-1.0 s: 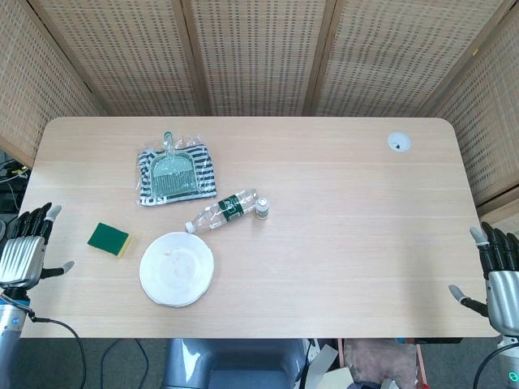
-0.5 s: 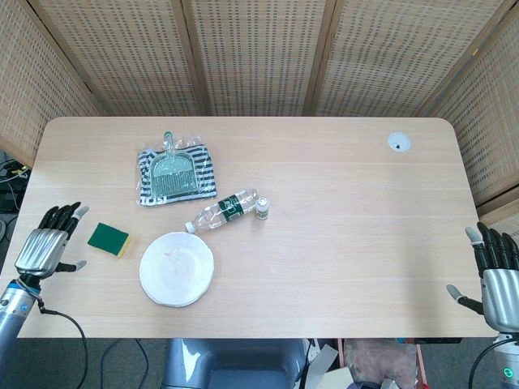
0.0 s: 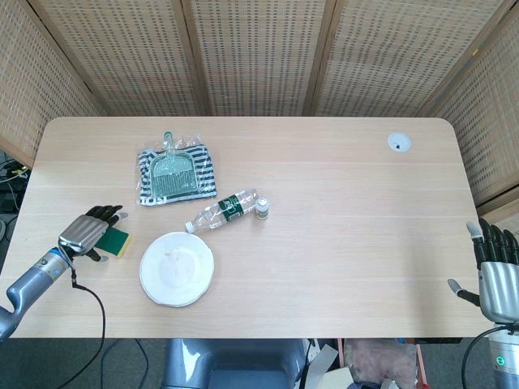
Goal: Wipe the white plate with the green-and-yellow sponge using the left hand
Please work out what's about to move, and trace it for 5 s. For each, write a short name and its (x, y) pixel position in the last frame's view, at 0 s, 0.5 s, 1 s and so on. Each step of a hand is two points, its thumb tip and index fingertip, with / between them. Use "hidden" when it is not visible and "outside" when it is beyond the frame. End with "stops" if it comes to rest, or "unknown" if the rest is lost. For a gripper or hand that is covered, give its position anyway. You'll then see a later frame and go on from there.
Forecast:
green-and-yellow sponge: (109, 240) (109, 239) (109, 235) (152, 251) (171, 254) (173, 257) (170, 254) (166, 259) (167, 259) (176, 250) (180, 257)
left robot hand: (106, 259)/(126, 215) (110, 256)/(124, 224) (111, 249)/(121, 222) (148, 267)/(161, 237) (168, 267)/(178, 240) (170, 269)/(179, 242) (167, 267)/(177, 239) (165, 271)/(174, 245) (166, 271)/(175, 245) (175, 263)/(184, 237) (181, 270)/(189, 244)

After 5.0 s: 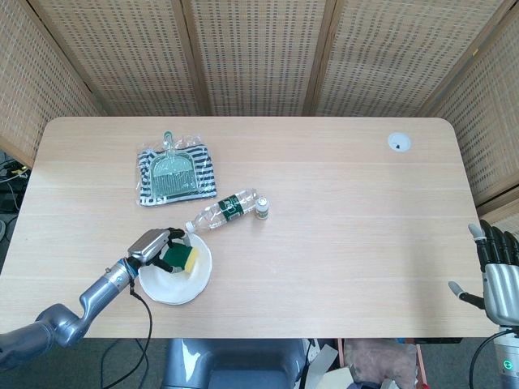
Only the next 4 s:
green-and-yellow sponge: (180, 257) (171, 245) (175, 253) (170, 246) (170, 250) (141, 228) (128, 221) (126, 225) (124, 229)
left robot hand: (181, 270)/(189, 244) (170, 259)/(178, 232) (175, 266)/(183, 240) (169, 260)/(177, 233) (171, 263)/(178, 238) (143, 241)/(149, 215) (124, 236)/(123, 202) (109, 241)/(99, 195) (95, 246)/(75, 188)
right robot hand: (450, 283)/(470, 225) (449, 284)/(469, 225) (450, 284)/(471, 225) (449, 284)/(469, 226) (448, 284)/(469, 226) (448, 285)/(468, 227) (450, 285)/(471, 227) (453, 285)/(476, 227) (457, 285)/(481, 227)

